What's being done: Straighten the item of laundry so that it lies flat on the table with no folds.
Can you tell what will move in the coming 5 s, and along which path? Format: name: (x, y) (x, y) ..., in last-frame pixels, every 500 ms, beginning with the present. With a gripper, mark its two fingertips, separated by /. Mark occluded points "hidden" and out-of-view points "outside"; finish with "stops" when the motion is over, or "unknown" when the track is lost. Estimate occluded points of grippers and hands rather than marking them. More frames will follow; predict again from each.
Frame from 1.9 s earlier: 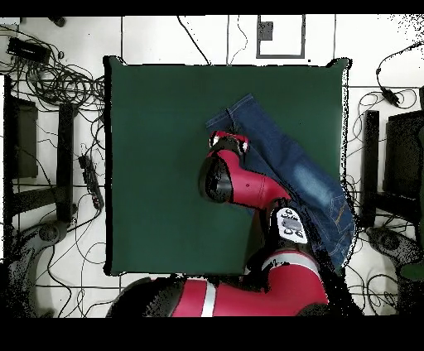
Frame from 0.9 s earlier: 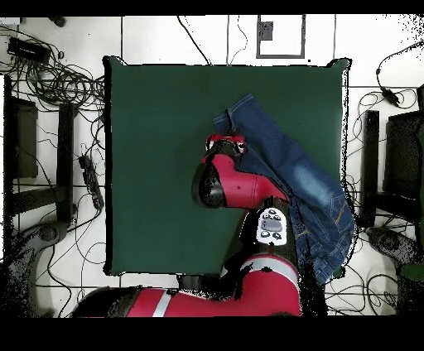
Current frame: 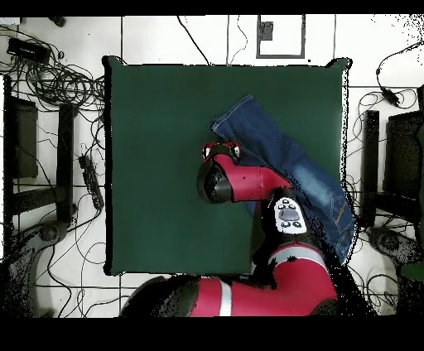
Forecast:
blue jeans: (290, 194) (289, 194) (288, 194) (286, 194) (285, 195) (284, 197) (283, 197) (281, 197) stops
gripper: (223, 139)/(223, 139) (221, 143)/(221, 143) (216, 144)/(216, 144) (207, 153)/(207, 153) (193, 165)/(193, 165) (187, 175)/(187, 175) (182, 177)/(182, 177) (178, 178)/(178, 178) (170, 173)/(170, 173) stops

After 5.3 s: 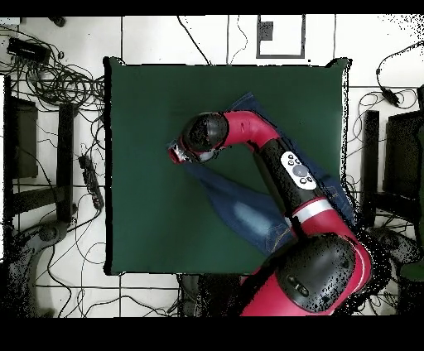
blue jeans: (280, 193) (279, 189) (280, 187) (280, 185) (281, 185) stops
gripper: (177, 158)/(177, 158) (187, 135)/(187, 135) (196, 121)/(196, 121) (209, 120)/(209, 120) (230, 121)/(230, 121) (234, 113)/(234, 113) (233, 110)/(234, 109) (225, 110)/(235, 107) (225, 110)/(235, 107) (224, 109)/(234, 105) (218, 99)/(228, 94)

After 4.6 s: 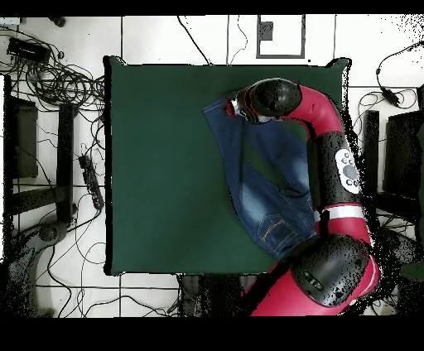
gripper: (224, 106)/(234, 102) (212, 97)/(223, 91) (191, 98)/(201, 91) (179, 99)/(189, 92) (187, 102)/(198, 95) (202, 100)/(214, 94) (207, 98)/(219, 92) (216, 94)/(227, 88) (222, 95)/(234, 90) (227, 97)/(238, 91) (229, 91)/(241, 85)

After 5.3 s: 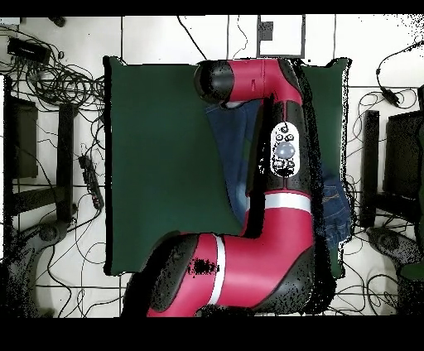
gripper: (229, 91)/(241, 85) (236, 94)/(247, 88) (240, 111)/(252, 107) (241, 110)/(253, 107) (241, 109)/(253, 106) (238, 107)/(250, 104) (236, 106)/(248, 103) (235, 109)/(247, 106) (235, 108)/(247, 105) stops

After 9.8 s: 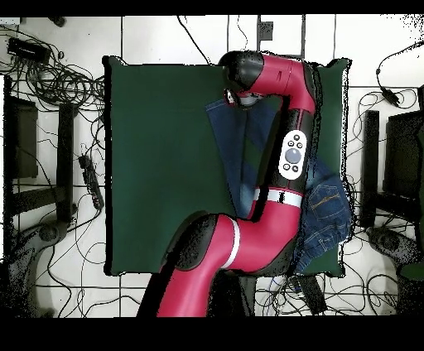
gripper: (234, 103)/(246, 100) (237, 101)/(239, 100) (238, 100)/(238, 100) (237, 100)/(237, 100) (229, 96)/(229, 96) (221, 95)/(221, 95) (221, 95)/(221, 95) (219, 95)/(219, 95) (205, 93)/(205, 93) stops

